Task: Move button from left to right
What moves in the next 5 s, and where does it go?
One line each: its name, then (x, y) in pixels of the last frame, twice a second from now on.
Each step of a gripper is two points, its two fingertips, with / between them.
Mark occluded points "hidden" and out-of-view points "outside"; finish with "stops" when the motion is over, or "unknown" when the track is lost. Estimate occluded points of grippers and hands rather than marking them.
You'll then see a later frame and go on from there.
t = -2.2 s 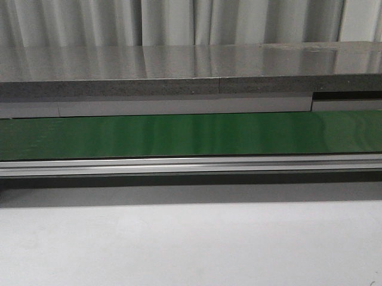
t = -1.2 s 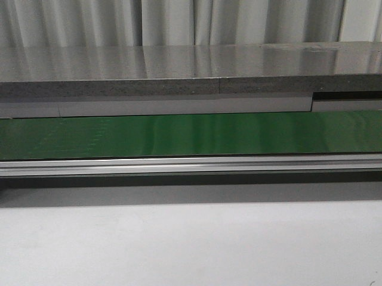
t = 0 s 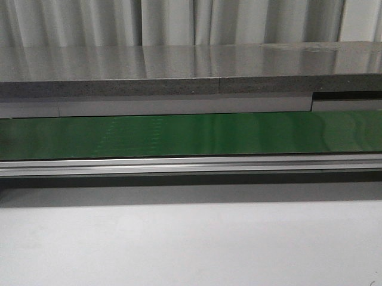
black push button with yellow cap: hidden (1, 123) (12, 128) (27, 131) (51, 130) (79, 129) (108, 129) (137, 128) (164, 128) (192, 127) (223, 126)

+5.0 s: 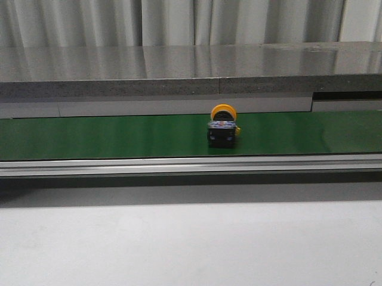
black push button with yellow cap: (223, 126) (254, 125) (283, 125) (312, 124) (333, 123) (349, 94) hidden hidden hidden hidden hidden
robot's right gripper: outside outside (358, 38)/outside (316, 89)/(358, 96) (323, 120)/(353, 122) (342, 93)/(367, 92) outside outside outside outside outside

